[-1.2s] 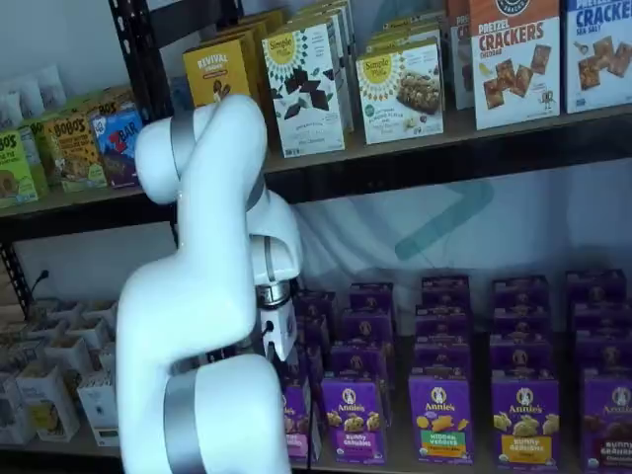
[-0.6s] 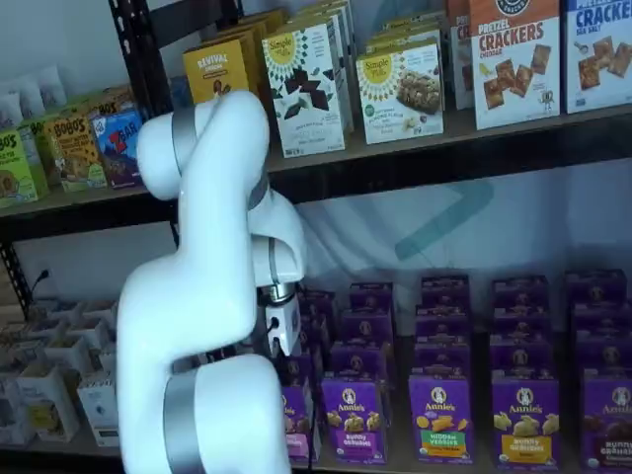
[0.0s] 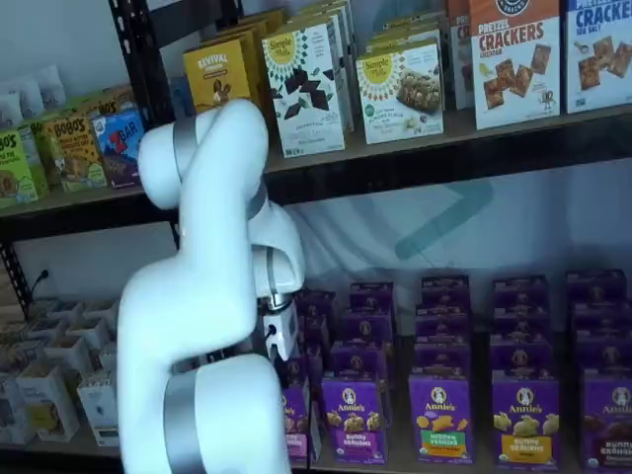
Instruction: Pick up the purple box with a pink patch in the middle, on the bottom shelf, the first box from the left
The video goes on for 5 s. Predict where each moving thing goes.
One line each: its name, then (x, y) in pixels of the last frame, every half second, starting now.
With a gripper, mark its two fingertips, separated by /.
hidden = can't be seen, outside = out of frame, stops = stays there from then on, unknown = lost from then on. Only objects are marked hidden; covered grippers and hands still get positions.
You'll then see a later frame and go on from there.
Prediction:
gripper: (284, 384)/(294, 354) (284, 390)/(294, 360) (284, 397)/(294, 367) (286, 401)/(296, 371) (288, 404)/(299, 374) (289, 405)/(299, 376) (289, 408)/(299, 379) (288, 411)/(298, 382) (289, 410)/(297, 388) (290, 411)/(298, 389) (292, 410)/(298, 393)

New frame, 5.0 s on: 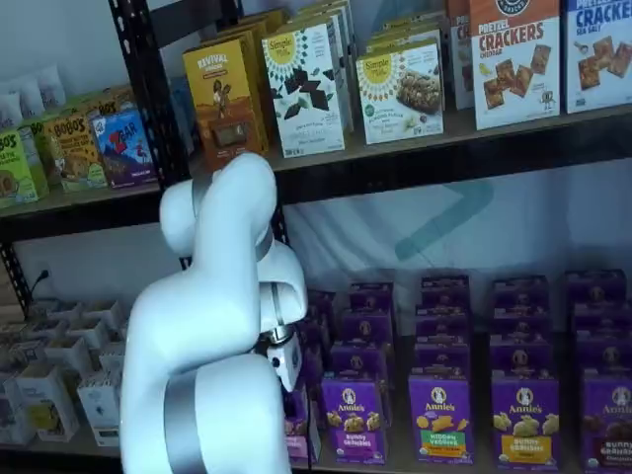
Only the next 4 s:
purple box with pink patch: (289, 421) (289, 421) (289, 421) (289, 421) (289, 418) (289, 415) (289, 411) (289, 404) (291, 403)
gripper: (292, 410)/(298, 393) (293, 409)/(298, 396) (294, 409)/(298, 398) (294, 410)/(298, 399) (294, 408)/(297, 396) (295, 402)/(298, 390) (292, 395)/(296, 383) (290, 387)/(295, 374) (293, 381)/(298, 369)

